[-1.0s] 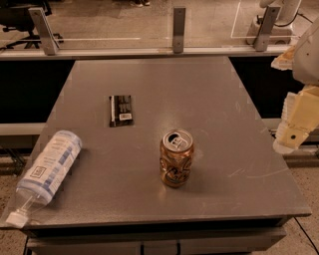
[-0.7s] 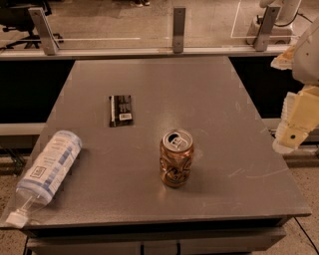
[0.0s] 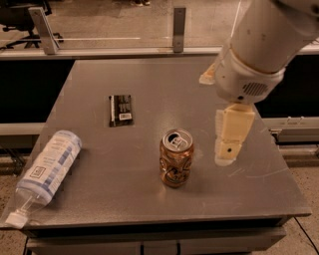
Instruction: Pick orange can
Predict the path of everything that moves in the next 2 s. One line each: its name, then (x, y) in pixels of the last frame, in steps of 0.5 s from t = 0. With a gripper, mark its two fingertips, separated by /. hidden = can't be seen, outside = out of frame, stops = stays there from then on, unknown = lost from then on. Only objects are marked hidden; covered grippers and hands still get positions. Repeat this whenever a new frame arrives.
orange soda can: (176, 158) (176, 158) (176, 158) (176, 153) (178, 140)
robot gripper: (223, 163)/(201, 81) (199, 179)/(169, 103) (188, 185)/(159, 120) (179, 168)/(162, 132) (182, 156)/(163, 118)

